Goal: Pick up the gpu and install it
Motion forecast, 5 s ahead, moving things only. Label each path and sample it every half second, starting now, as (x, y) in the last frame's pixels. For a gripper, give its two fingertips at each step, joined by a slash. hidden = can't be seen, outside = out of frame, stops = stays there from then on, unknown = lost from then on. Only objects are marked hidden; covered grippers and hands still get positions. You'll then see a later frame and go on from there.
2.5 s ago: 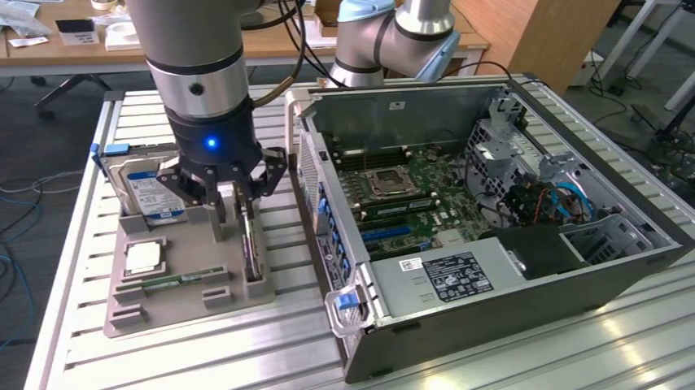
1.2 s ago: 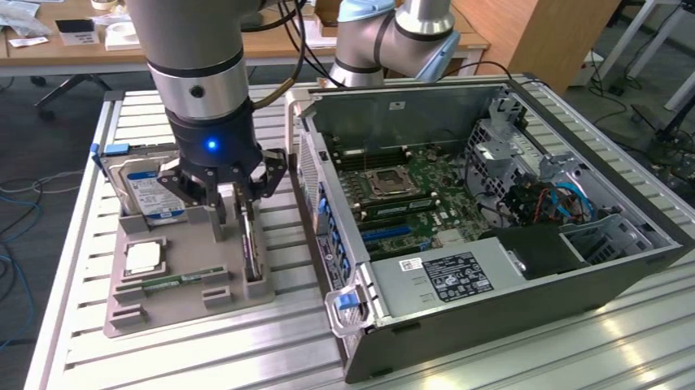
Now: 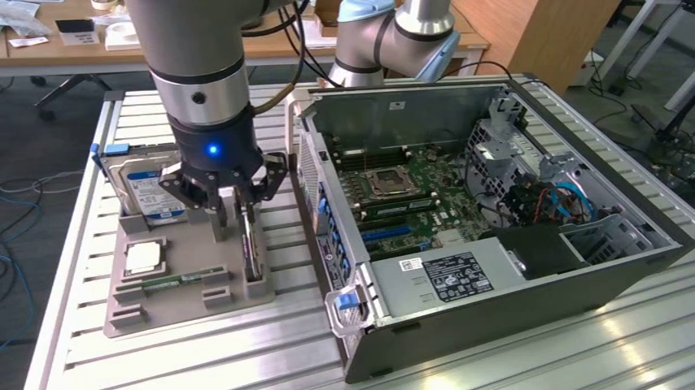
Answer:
gripper: (224, 226)/(252, 222) (224, 227)/(252, 223) (225, 228)/(253, 224) (225, 229)/(253, 224) (225, 230)/(253, 226) (226, 231)/(253, 226) (227, 233)/(254, 228) (227, 235)/(254, 230) stops

